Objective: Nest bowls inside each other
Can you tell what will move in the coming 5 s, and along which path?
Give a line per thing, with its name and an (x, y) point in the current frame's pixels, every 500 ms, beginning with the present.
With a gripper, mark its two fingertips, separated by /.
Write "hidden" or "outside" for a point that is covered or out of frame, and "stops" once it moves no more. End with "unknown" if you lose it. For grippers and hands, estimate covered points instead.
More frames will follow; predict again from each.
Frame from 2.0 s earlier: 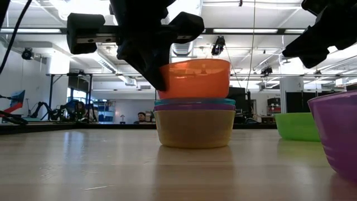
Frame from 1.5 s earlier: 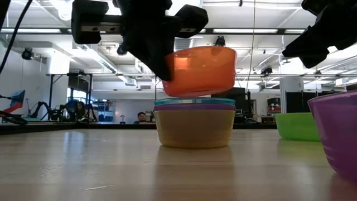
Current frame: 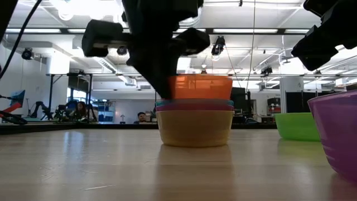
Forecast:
orange bowl: (195, 93) (195, 100) (195, 107) (196, 111) stops
green bowl: (304, 127) (304, 127) (304, 127) (304, 127) (304, 127) (304, 127) (304, 127) (304, 127) (294, 102) (259, 67) (227, 44)
robot's left gripper: (168, 99)/(168, 99) (171, 93)/(167, 94) (176, 85)/(169, 86) (175, 75)/(167, 76) (117, 74)/(109, 75) (142, 21)/(141, 18) (132, 23)/(130, 19) (132, 27)/(130, 23) (130, 24)/(128, 20) (119, 16)/(114, 10) (110, 60)/(108, 57)
robot's right gripper: (296, 50)/(293, 53) (296, 49)/(293, 53) (296, 49)/(293, 53) (296, 49)/(293, 53) (289, 69)/(287, 71) (305, 70)/(298, 76) (310, 126)/(303, 125) (317, 137)/(313, 135) (303, 104)/(303, 104) (271, 42)/(271, 42) (237, 51)/(237, 51)

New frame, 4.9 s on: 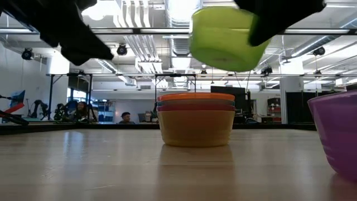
green bowl: (230, 39) (211, 67) (196, 91) (195, 91) (195, 91) (196, 93) (196, 104) stops
robot's left gripper: (112, 52)/(109, 49) (110, 60)/(109, 57) (111, 59)/(109, 56) (111, 59)/(109, 56) (111, 59)/(109, 56) (111, 59)/(109, 56) (111, 59)/(109, 56) (111, 59)/(109, 56) (110, 61)/(107, 59) (119, 63)/(114, 62) (116, 67)/(107, 64)
robot's right gripper: (251, 44)/(251, 44) (208, 75)/(207, 75) (212, 95)/(212, 95) (213, 95)/(210, 94) (208, 85)/(203, 85) (210, 80)/(206, 80) (214, 86)/(212, 86) (216, 88)/(213, 88) (253, 15)/(246, 21) (354, 71)/(331, 77) (334, 76)/(308, 84)

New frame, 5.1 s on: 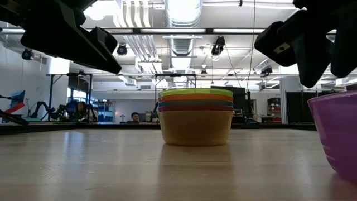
purple bowl: (356, 136) (356, 135) (356, 134) (296, 67) (221, 45) (202, 57) (199, 73) (197, 85) (198, 96) (199, 100) (199, 100)
robot's left gripper: (118, 67)/(106, 63) (119, 74)/(102, 69) (120, 73)/(103, 68) (121, 73)/(105, 68) (123, 67)/(116, 64) (107, 79)/(102, 77) stops
robot's right gripper: (333, 76)/(307, 84) (339, 115)/(313, 117) (324, 133)/(322, 133) (264, 71)/(264, 71) (199, 56)/(199, 56) (198, 73)/(198, 73) (191, 86)/(191, 86) (193, 97)/(193, 97) (192, 100)/(192, 102) (190, 83)/(190, 86) (210, 74)/(209, 76)

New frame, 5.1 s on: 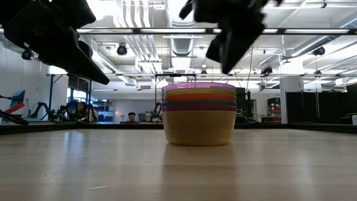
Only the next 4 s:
robot's left gripper: (107, 79)/(102, 76) (142, 13)/(141, 7) outside (100, 16)/(100, 15) (96, 50)/(96, 50) (90, 77)/(90, 77) (90, 84)/(90, 84) stops
robot's right gripper: (222, 70)/(221, 73) outside outside outside (284, 48)/(284, 48) (287, 50)/(287, 50) stops

